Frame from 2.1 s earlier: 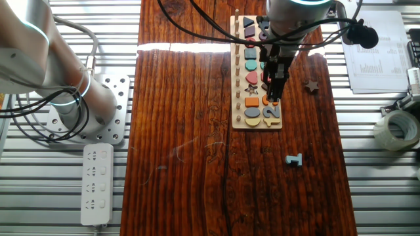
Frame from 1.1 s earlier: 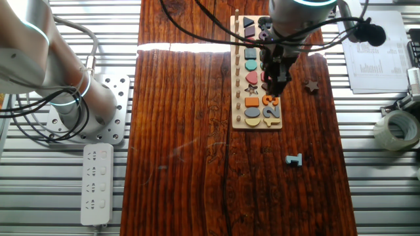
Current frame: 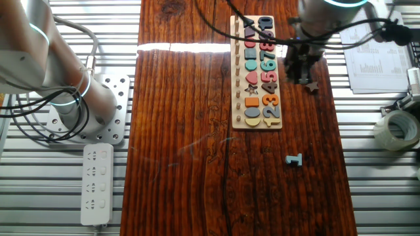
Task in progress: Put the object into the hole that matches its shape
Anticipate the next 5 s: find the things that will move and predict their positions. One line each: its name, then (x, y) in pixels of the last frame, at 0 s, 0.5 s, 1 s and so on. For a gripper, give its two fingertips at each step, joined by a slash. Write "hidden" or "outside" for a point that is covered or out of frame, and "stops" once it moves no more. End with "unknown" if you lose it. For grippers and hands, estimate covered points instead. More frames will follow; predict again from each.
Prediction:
gripper: (288, 81)/(288, 81) (302, 79)/(302, 79) (304, 80)/(304, 80) (304, 80)/(304, 80) (304, 80)/(304, 81) (306, 82)/(308, 88) (316, 76)/(318, 87) (313, 80)/(315, 91) (313, 77)/(316, 94) (312, 79)/(314, 96) (311, 80)/(313, 96)

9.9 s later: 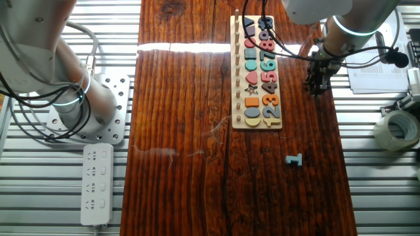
brown star piece: (312, 85) (316, 81) (311, 81) (298, 83) (283, 86) (273, 88) (273, 88) (269, 87) (261, 89) (254, 91) (252, 92)
gripper: (309, 84)/(310, 94) (311, 78)/(312, 89) (306, 79)/(307, 89) (290, 78)/(291, 89) (272, 81)/(273, 91) (271, 82)/(272, 92) (271, 81)/(271, 92) (267, 82)/(267, 92) (258, 85)/(258, 95) (253, 85)/(253, 95) (250, 85)/(250, 96)

